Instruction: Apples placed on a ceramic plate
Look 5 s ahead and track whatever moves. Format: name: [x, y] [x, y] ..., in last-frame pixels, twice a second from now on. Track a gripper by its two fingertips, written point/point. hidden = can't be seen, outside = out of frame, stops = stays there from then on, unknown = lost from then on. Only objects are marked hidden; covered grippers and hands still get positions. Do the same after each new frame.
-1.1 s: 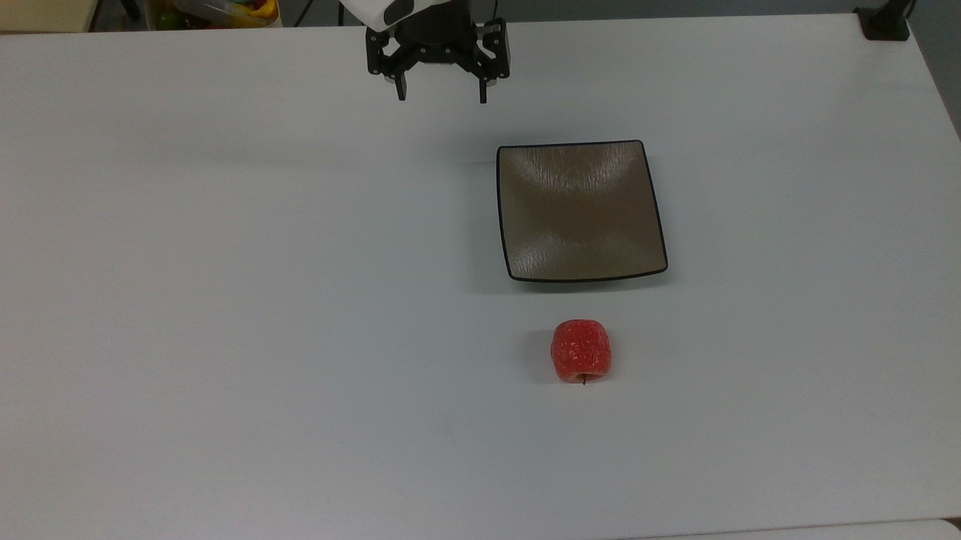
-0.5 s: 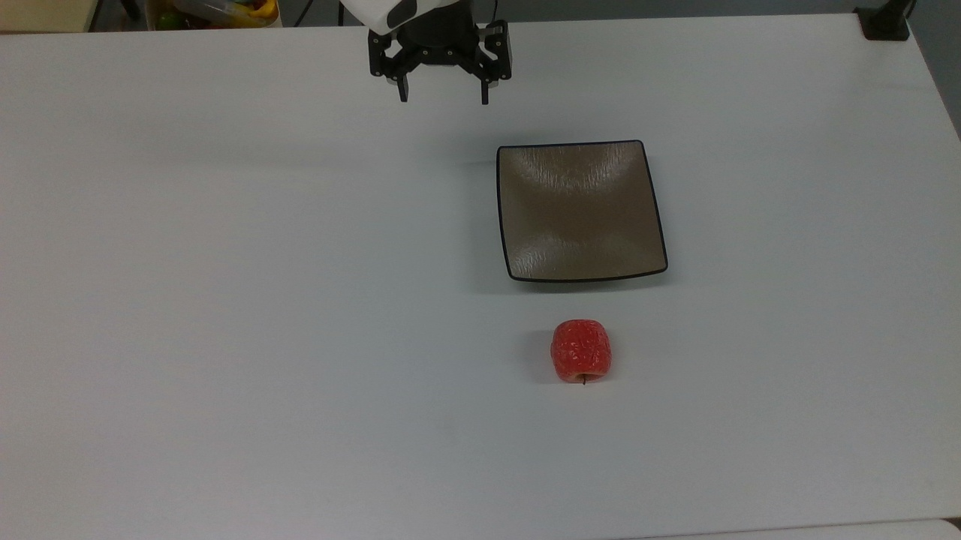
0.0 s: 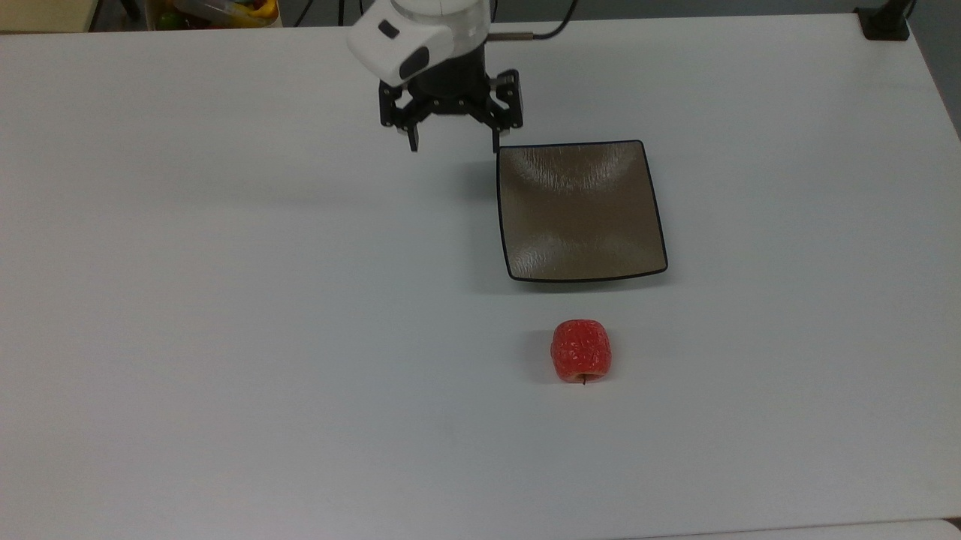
red apple: [581, 351] [581, 351] [581, 351] [581, 351] [581, 351] [581, 351] [578, 351] [578, 352] [582, 277] [586, 227] [602, 228]
gripper: [418, 145]/[493, 146] [477, 212]/[555, 211] [526, 279]/[601, 283] [533, 308]/[607, 313] [538, 331]/[610, 336] [545, 339]/[616, 343] [550, 347]/[602, 350] [551, 347]/[605, 350] [548, 282]/[604, 284] [539, 210]/[605, 210] [536, 207]/[608, 208]

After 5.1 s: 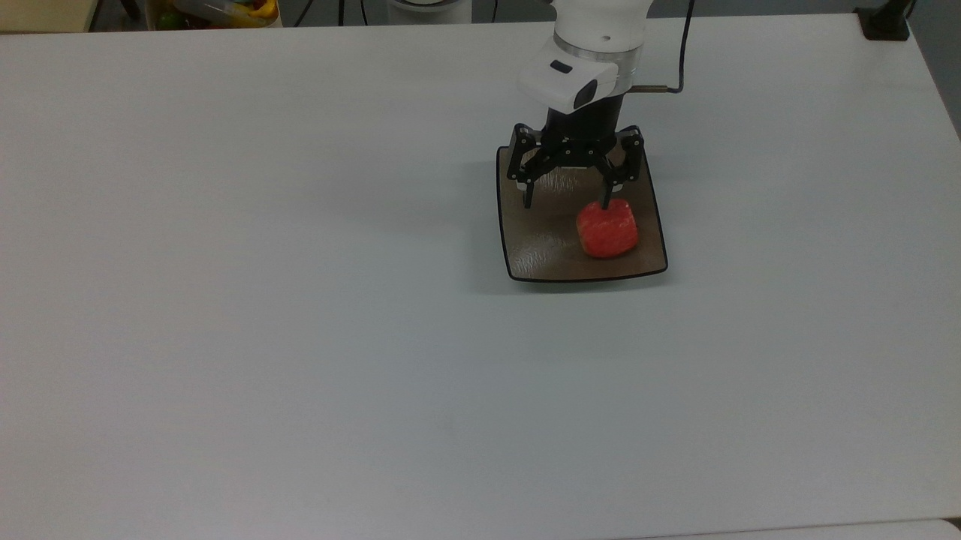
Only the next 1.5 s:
gripper: [532, 205]/[602, 206] [496, 146]/[564, 150] [421, 105]/[494, 105] [400, 103]/[473, 99]

